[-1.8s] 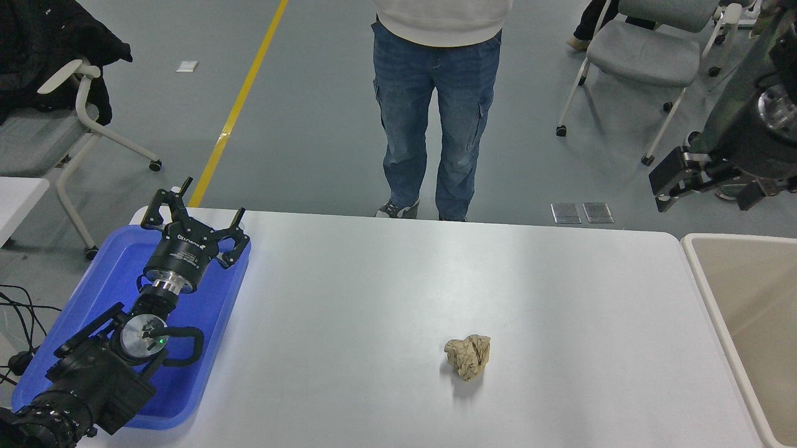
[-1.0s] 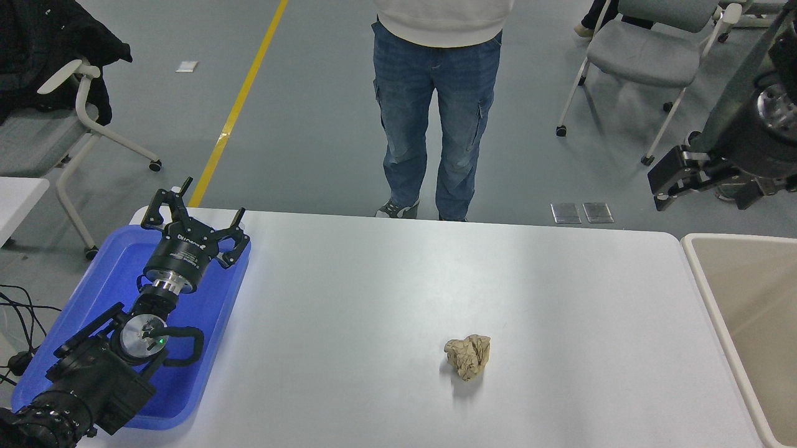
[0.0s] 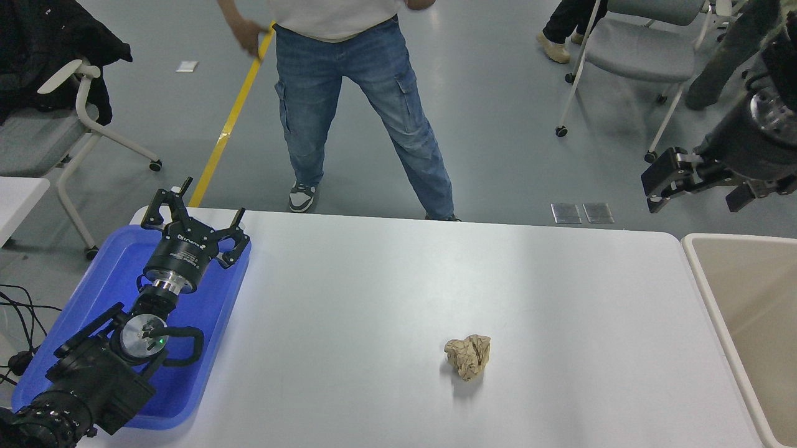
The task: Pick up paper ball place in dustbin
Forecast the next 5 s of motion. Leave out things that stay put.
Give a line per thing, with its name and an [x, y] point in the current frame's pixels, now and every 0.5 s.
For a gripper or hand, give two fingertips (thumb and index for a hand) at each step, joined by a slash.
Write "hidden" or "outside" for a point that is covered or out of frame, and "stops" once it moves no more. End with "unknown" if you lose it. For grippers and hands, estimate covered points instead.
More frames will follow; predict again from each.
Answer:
grey wheeled chair: [639, 53] [593, 49] [548, 43] [508, 36] [498, 33] stops
left hand: [268, 31]/[261, 59] [288, 64]/[275, 85] [304, 90]/[287, 105] stops
right hand: [407, 3]/[415, 9] [371, 47]/[385, 58] [341, 82]/[361, 97] [341, 78]/[362, 93] [342, 79]/[363, 94] stops
robot's right gripper: [657, 204]/[732, 203] [630, 206]/[701, 205] [550, 231]/[613, 224] [502, 280]/[557, 272] [470, 301]/[520, 294] [457, 333]/[504, 324] [448, 341]/[495, 333] [461, 341]/[506, 331] [448, 348]/[494, 338] [446, 359]/[491, 351] [469, 365]/[469, 365]

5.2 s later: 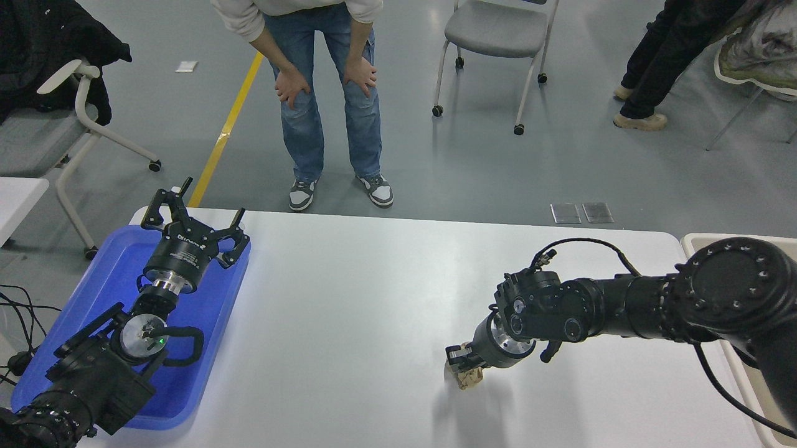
crumpled brown paper ball: [467, 370] [498, 335] [582, 189] [694, 111] hidden hidden hidden hidden hidden hidden hidden
left hand: [309, 91]/[293, 106] [271, 77]/[264, 87] [226, 71]/[221, 79] [235, 56]/[232, 65] [237, 60]/[233, 69] [247, 57]/[242, 67] [252, 48]/[245, 58] [241, 48]/[231, 55] [272, 60]/[263, 67] [373, 58]/[364, 67] [528, 109]/[519, 119]
right hand: [345, 82]/[367, 97] [367, 38]/[374, 45] [351, 10]/[355, 17] [345, 9]/[349, 16] [353, 23]/[358, 31] [365, 32]/[368, 41] [371, 34]/[375, 44] [368, 23]/[373, 32] [396, 6]/[400, 12] [479, 22]/[483, 30] outside
robot's right gripper: [467, 367]/[467, 367] [503, 331]/[503, 331] [579, 191]/[579, 191] [677, 112]/[677, 112] outside outside outside outside outside outside [796, 277]/outside

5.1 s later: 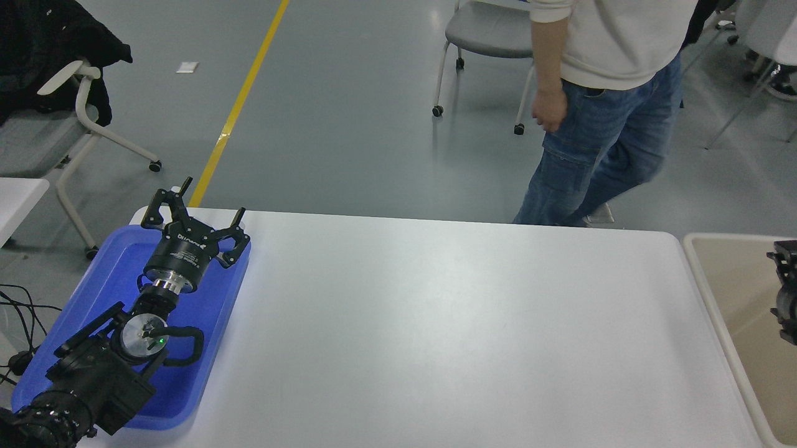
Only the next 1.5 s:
robot's right gripper: [783, 264]/[787, 316] [734, 198]/[705, 243] [669, 196]/[625, 227] [659, 199]/[615, 228]

